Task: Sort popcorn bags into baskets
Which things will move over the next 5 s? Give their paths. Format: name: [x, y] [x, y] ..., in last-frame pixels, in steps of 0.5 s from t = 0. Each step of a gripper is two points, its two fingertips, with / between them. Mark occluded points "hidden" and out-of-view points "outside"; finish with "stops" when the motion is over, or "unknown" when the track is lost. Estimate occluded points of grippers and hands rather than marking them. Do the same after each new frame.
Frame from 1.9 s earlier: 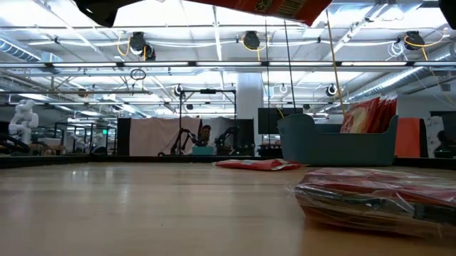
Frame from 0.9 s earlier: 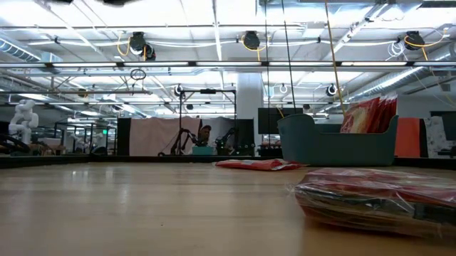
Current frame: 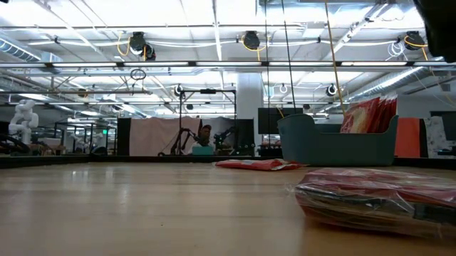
red popcorn bag: hidden hidden hidden hidden [198, 21] [177, 55] [180, 66] [198, 57] [207, 32] [199, 5] hidden
robot's left gripper: outside outside outside outside [190, 4]/[190, 4] [172, 66]/[171, 68] [175, 73]/[174, 74] [177, 65]/[175, 68] [142, 49]/[146, 44] [160, 13]/outside outside
robot's right gripper: outside outside outside outside outside outside [195, 45]/[202, 49] [203, 40]/[204, 41] outside outside outside

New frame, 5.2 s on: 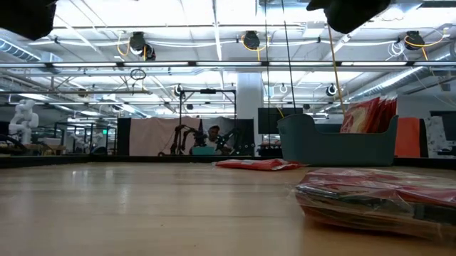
red popcorn bag: hidden hidden hidden [198, 15] [192, 41] [192, 60] [195, 62] [193, 55] [191, 45] [196, 41] [222, 26]
robot's left gripper: outside outside outside [189, 20]/[189, 20] [181, 50]/[181, 51] [180, 64]/[180, 65] [182, 65]/[182, 67] [178, 54]/[181, 64] [163, 21]/[170, 30] [174, 36]/[169, 29] [198, 30]/[196, 19]
robot's right gripper: outside outside outside outside outside [204, 25]/[210, 16] [197, 48]/[199, 42] [196, 41]/[197, 41] [202, 16]/[202, 16] [208, 2]/[208, 2] outside

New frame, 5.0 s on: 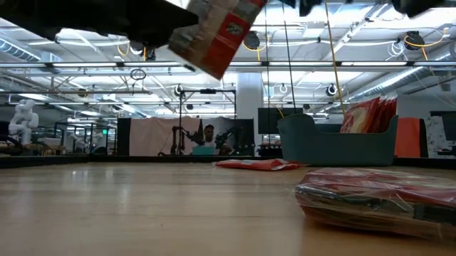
red popcorn bag: [222, 26] [234, 31] [231, 43] [211, 57] [211, 40] [210, 45] [207, 46] [209, 42] [212, 43] [214, 44] [226, 46]
robot's left gripper: [198, 30]/[196, 19] [205, 37]/[205, 32] [206, 43]/[206, 43] [187, 59]/[187, 59] [188, 37]/[188, 37] [188, 40]/[188, 40] [186, 38]/[186, 39] [187, 34]/[187, 35] [188, 37]/[188, 38] [189, 41]/[190, 46] [164, 43]/[175, 60]
robot's right gripper: outside outside outside/[268, 3] [269, 13]/[272, 37] [260, 26]/[260, 48] [243, 25]/[243, 47] [232, 30]/[233, 47] [235, 32]/[236, 54] [223, 34]/[222, 53] [223, 37]/[223, 44] [225, 42]/[225, 45]

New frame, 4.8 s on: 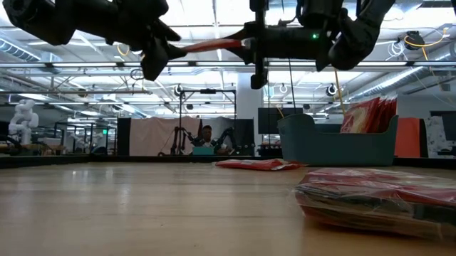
red popcorn bag: [215, 46] [243, 46] [266, 40] [272, 33] [301, 33] [320, 71] [332, 99] [340, 116] [340, 120] [340, 124] [340, 125]
robot's left gripper: [182, 38]/[188, 53] [160, 42]/[176, 52] [192, 59]/[198, 54] [193, 75]/[197, 72] stops
robot's right gripper: [223, 41]/[223, 44] [242, 45]/[243, 47] [280, 32]/[281, 34] [276, 12]/[277, 15] [301, 12]/[303, 13] [322, 55]/[323, 55] [327, 91]/[329, 92] [338, 101]/[340, 101] [337, 112]/[339, 112] [337, 111]/[342, 111] [331, 88]/[343, 88]

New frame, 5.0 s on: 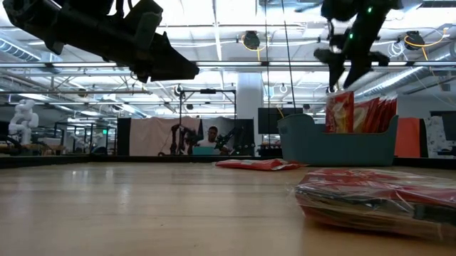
red popcorn bag: [340, 125] [349, 129] [353, 129] stops
red popcorn bag: [259, 164] [259, 164] [259, 164] [259, 164] [259, 164] [259, 164] [259, 164] [259, 164] [249, 152] [233, 137] [226, 126]
robot's left gripper: [195, 75]/[199, 71] [191, 89]/[194, 87] [185, 106]/[188, 106] [183, 108]/[187, 108] [184, 108]/[188, 108] [184, 107]/[188, 107] [184, 107]/[188, 107] [184, 107]/[188, 107] [185, 106]/[188, 106] [184, 98]/[184, 103] [194, 94]/[188, 103]
robot's right gripper: [331, 88]/[343, 88] [315, 44]/[326, 50] [286, 22]/[292, 36] [286, 75]/[290, 80] [279, 130]/[282, 124] [288, 155]/[284, 146] [288, 166]/[281, 156] [272, 171]/[270, 167] [250, 145]/[250, 145] [236, 115]/[236, 115] [230, 98]/[230, 98]

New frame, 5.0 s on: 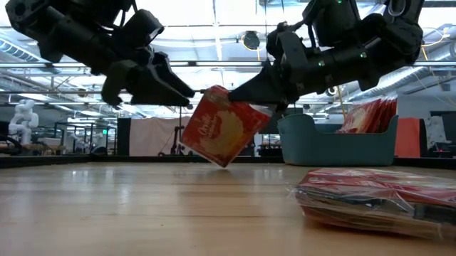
red popcorn bag: [226, 126] [224, 126] [222, 119] [224, 101] [225, 101] [226, 102] [224, 107] [222, 112] [227, 104] [242, 78] [256, 52]
robot's left gripper: [194, 94]/[188, 103] [211, 110]/[209, 121] [213, 113]/[213, 114] [215, 84]/[216, 83] [220, 71]/[220, 70] [218, 87]/[218, 86] [214, 94]/[214, 93] [212, 96]/[212, 95] [212, 97]/[212, 95] [215, 92]/[214, 87] [206, 75]/[210, 63]
robot's right gripper: [230, 98]/[230, 98] [229, 96]/[229, 96] [231, 72]/[231, 74] [257, 46]/[260, 52] [273, 62]/[277, 70] [264, 38]/[269, 45] [223, 29]/[231, 41] [232, 57]/[235, 68] [229, 94]/[230, 97] [231, 97]/[231, 97] [258, 69]/[258, 69]

